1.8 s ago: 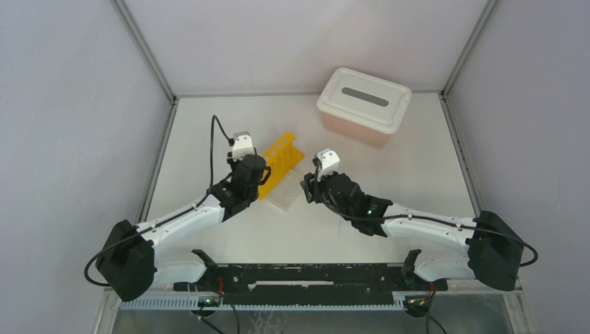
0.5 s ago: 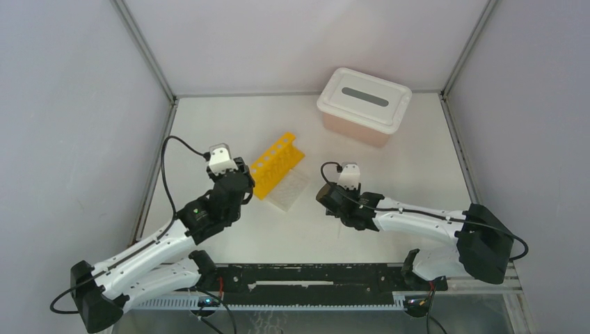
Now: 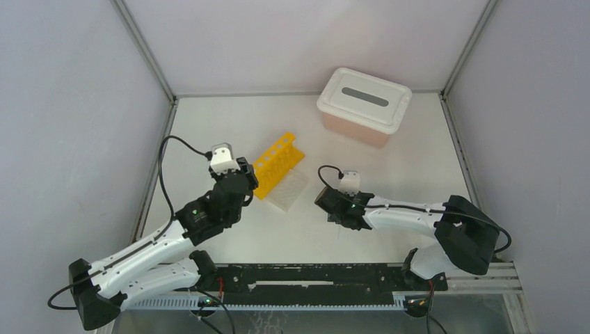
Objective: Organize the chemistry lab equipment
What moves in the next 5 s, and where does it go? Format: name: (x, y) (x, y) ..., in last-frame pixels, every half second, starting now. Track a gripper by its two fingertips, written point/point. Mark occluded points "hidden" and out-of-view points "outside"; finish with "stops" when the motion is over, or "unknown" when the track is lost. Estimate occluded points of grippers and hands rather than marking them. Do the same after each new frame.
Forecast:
clear glass test tube: (340, 224) (340, 224) (337, 223) (327, 211) (313, 197) (302, 192) (296, 191) (293, 190) (291, 188) stops
robot's left gripper: (236, 168)/(251, 165) (236, 167)/(250, 163) (238, 167)/(253, 164) (238, 161)/(257, 157) (252, 162)/(271, 159) (277, 173)/(293, 171) (284, 176)/(296, 175) (286, 177)/(294, 175) (287, 176)/(293, 175) (289, 176)/(291, 175) (287, 175)/(288, 175)
robot's right gripper: (335, 213)/(348, 214) (339, 213)/(346, 214) (337, 210)/(337, 210) (328, 211)/(328, 211) (313, 200)/(313, 200) (304, 199)/(304, 199) (296, 193)/(296, 193) stops

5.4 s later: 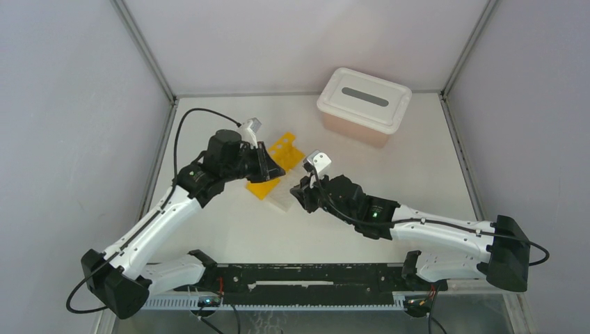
clear glass test tube: (286, 185) (277, 174) (265, 161) hidden hidden hidden hidden hidden hidden hidden hidden
robot's left gripper: (283, 171)/(284, 171) (271, 159)/(272, 159) (257, 141)/(258, 141) (256, 129)/(256, 129) (260, 126)/(261, 126) (260, 131)/(261, 131) (261, 135)/(262, 135) (260, 143)/(261, 143) (261, 146)/(261, 146) (262, 147)/(263, 147) (262, 149)/(266, 149)
robot's right gripper: (292, 189)/(293, 188) (291, 188)/(298, 183) (303, 190)/(311, 185) (303, 190)/(312, 185) (304, 190)/(313, 186) (305, 190)/(313, 186) (306, 192)/(314, 188) stops

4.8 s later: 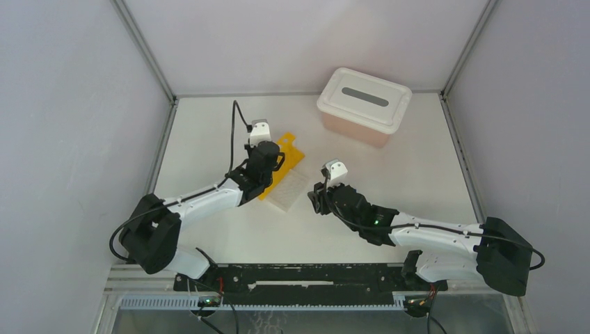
robot's left gripper: (262, 149)/(265, 148) (260, 150)/(267, 149) (257, 149)/(268, 148) (249, 147)/(264, 144) (250, 152)/(266, 150) (268, 168)/(283, 168) (270, 170)/(285, 170) (270, 170)/(284, 170) (269, 170)/(283, 171) stops
robot's right gripper: (309, 193)/(317, 189) (310, 192)/(318, 188) (310, 193)/(321, 188) (317, 185)/(331, 181) (320, 183)/(334, 180) (340, 191)/(353, 191) (344, 198)/(355, 199) (343, 200)/(352, 201) (344, 203)/(349, 204) (346, 203)/(346, 203) (324, 200)/(324, 200)

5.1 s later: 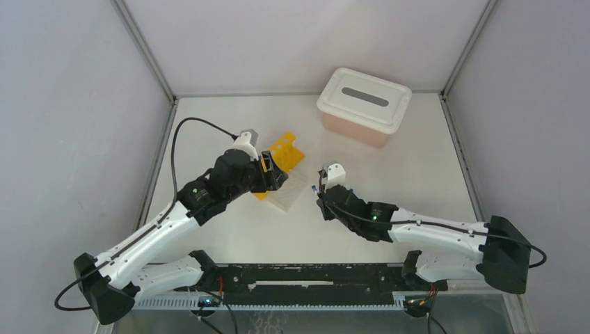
blue-capped tube: (319, 198) (310, 202) (304, 205) (299, 204) (296, 205) (295, 205) (295, 205) (294, 205) (288, 202) (282, 194) (281, 189)
robot's left gripper: (270, 176)/(286, 174) (288, 180)/(298, 178) (289, 192)/(298, 190) (289, 194)/(297, 192) (291, 195)/(295, 194) (291, 197)/(293, 197) (291, 198)/(292, 198) (290, 197)/(291, 197) (285, 195)/(287, 194) (280, 183)/(282, 183) (279, 178)/(282, 179)
robot's right gripper: (320, 200)/(320, 200) (307, 204)/(307, 204) (305, 206)/(305, 206) (299, 206)/(299, 206) (296, 207)/(296, 207) (296, 207)/(296, 207) (296, 206)/(296, 206) (295, 209)/(297, 205) (293, 210)/(299, 202) (299, 201)/(307, 194) (324, 186)/(334, 182)

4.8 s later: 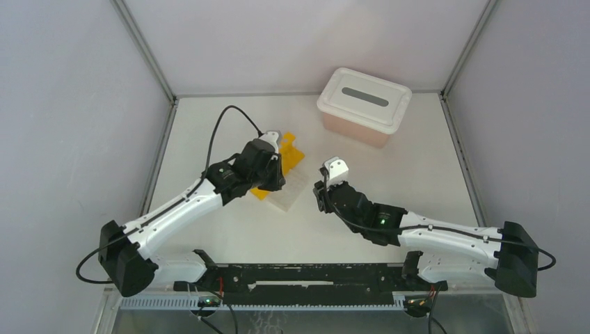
robot's left gripper: (281, 180)/(284, 181) (282, 174)/(284, 175) (287, 169)/(289, 170) (287, 171)/(290, 171) (286, 175)/(288, 175) (286, 175)/(289, 175) (285, 177)/(287, 177) (285, 178)/(288, 179) (286, 180)/(288, 181) stops
robot's right gripper: (315, 189)/(324, 184) (333, 185)/(343, 183) (340, 189)/(351, 188) (342, 191)/(354, 191) (342, 193)/(353, 192) (342, 194)/(354, 194) (342, 196)/(354, 196) (343, 197)/(354, 196) (345, 197)/(356, 197) (348, 199)/(359, 200) (348, 200)/(359, 201)

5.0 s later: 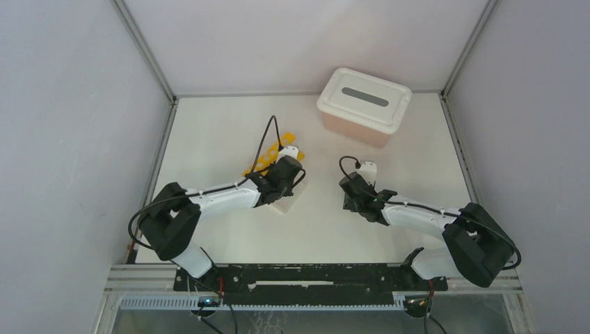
blue-capped tube: hidden hidden hidden hidden hidden (335, 197) (322, 200) (312, 202) (309, 203) stops
robot's left gripper: (283, 183)/(288, 184) (281, 180)/(287, 182) (281, 180)/(287, 181) (280, 178)/(286, 179) (273, 177)/(282, 178) (277, 170)/(288, 172) (287, 175)/(297, 176) (299, 187)/(307, 187) (299, 188)/(306, 188) (299, 191)/(305, 191) (299, 194)/(303, 194)
robot's right gripper: (348, 200)/(359, 201) (350, 200)/(360, 201) (350, 200)/(359, 201) (352, 200)/(355, 200) (352, 204)/(354, 204) (333, 198)/(335, 197) (316, 201)/(318, 200) (310, 203)/(311, 202) (306, 203)/(308, 202) stops

